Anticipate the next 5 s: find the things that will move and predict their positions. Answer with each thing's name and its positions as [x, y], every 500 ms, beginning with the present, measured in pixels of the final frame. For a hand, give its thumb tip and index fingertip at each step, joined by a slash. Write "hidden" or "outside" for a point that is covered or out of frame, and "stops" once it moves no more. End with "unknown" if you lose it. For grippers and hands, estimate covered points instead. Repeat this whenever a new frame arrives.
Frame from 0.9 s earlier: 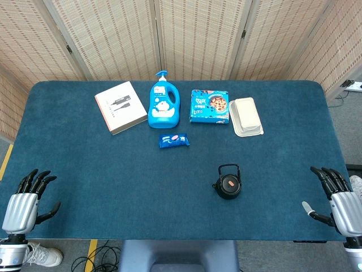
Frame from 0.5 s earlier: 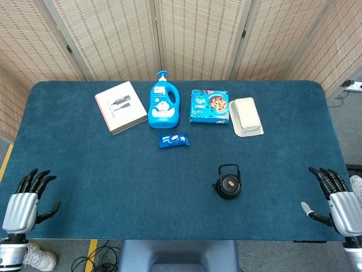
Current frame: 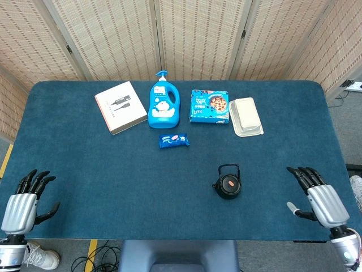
black teapot with handle: [228, 184] [228, 184] [228, 184] [228, 185] [228, 187] [229, 189] [229, 190] [228, 187] [226, 179] [223, 172] [223, 172]
left robot hand: [59, 203]/[55, 177] [56, 205]/[53, 180] [54, 205]/[50, 180] [51, 205]/[46, 180] [49, 205]/[44, 180] stops
right robot hand: [288, 203]/[287, 168] [260, 190]/[250, 161] [244, 183]/[233, 156] [233, 182]/[222, 157] [235, 189]/[223, 163] [244, 201]/[231, 172] [243, 208]/[230, 176] [239, 205]/[225, 173] [237, 192]/[224, 160] [236, 189]/[223, 158] [237, 196]/[226, 173]

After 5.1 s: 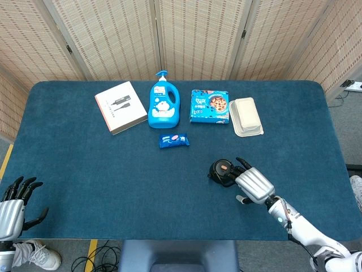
black teapot with handle: [223, 172] [223, 172] [223, 172] [223, 172] [223, 173] [223, 174] [223, 175] [224, 180] [228, 191] [228, 194] [232, 190]
right robot hand: [237, 197]/[227, 176] [235, 194]/[227, 175] [236, 196]/[226, 176] [236, 197]/[225, 178] [236, 199]/[224, 180] [233, 198]/[223, 181] [230, 197]/[222, 180] stops

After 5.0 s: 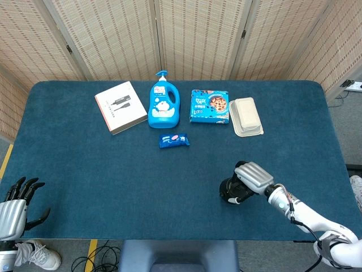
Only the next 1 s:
right robot hand: [229, 199]/[232, 177] [232, 193]/[236, 178] [233, 186]/[236, 177]

